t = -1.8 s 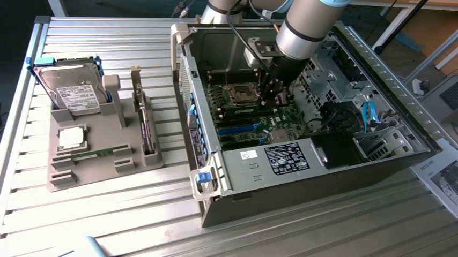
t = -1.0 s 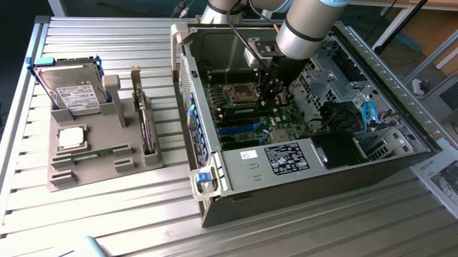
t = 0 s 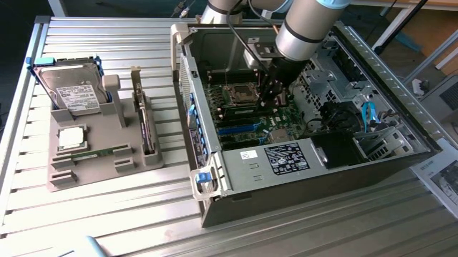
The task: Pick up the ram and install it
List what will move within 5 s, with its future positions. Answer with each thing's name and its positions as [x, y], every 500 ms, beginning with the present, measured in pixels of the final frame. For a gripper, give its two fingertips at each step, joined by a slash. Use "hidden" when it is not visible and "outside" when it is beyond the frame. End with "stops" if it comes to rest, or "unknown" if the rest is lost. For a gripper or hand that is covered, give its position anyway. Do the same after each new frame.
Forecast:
black robot gripper: [258, 108]/[258, 105] [258, 108]/[257, 105] [258, 109]/[257, 106] [258, 110]/[258, 107] [258, 111]/[258, 108] [260, 108]/[259, 105] [262, 104]/[261, 101] [264, 98]/[264, 95] [267, 91]/[266, 89] [270, 84]/[269, 81] [273, 78]/[272, 75]

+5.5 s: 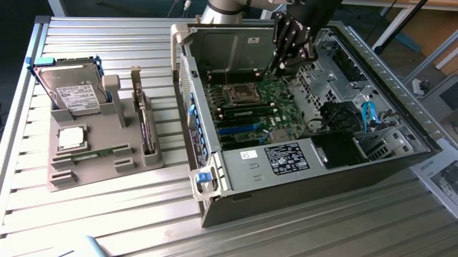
black robot gripper: [276, 72]/[276, 69] [278, 69]/[277, 66] [279, 67]/[278, 64] [280, 65]/[279, 62] [280, 65]/[279, 62] [279, 64]/[279, 61] [278, 63]/[278, 60] [279, 63]/[278, 60] [281, 63]/[281, 60] [285, 63]/[284, 60] [292, 63]/[292, 60]

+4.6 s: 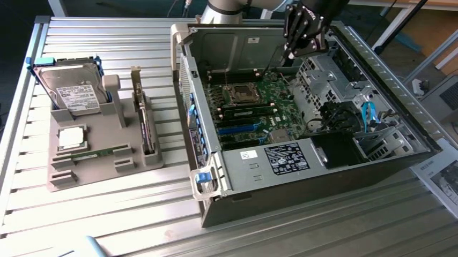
black robot gripper: [286, 63]/[285, 60] [294, 63]/[293, 60] [297, 63]/[296, 60] [296, 65]/[296, 62] [294, 69]/[293, 66] [292, 73]/[291, 70] [290, 77]/[289, 74] [288, 81]/[287, 78] [286, 84]/[285, 81] [284, 88]/[283, 85] [282, 93]/[281, 90]

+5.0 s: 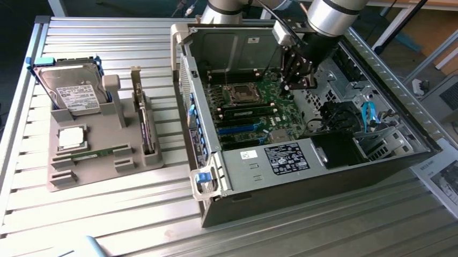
black robot gripper: [282, 93]/[281, 90] [280, 96]/[279, 94] [278, 100]/[278, 97] [277, 102]/[276, 99] [275, 104]/[275, 101] stops

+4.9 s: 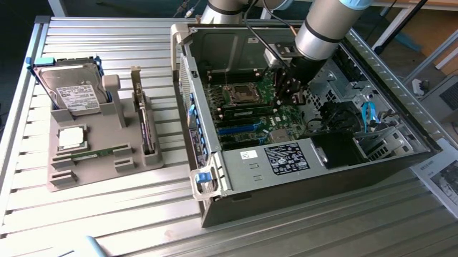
black robot gripper: [274, 106]/[273, 104] [274, 106]/[273, 104] [274, 107]/[273, 104] [274, 106]/[274, 104] [275, 105]/[274, 102] [276, 103]/[276, 100] [275, 102]/[275, 99] [271, 102]/[270, 100] [267, 103]/[266, 100] [262, 103]/[262, 100] [257, 104]/[256, 101]

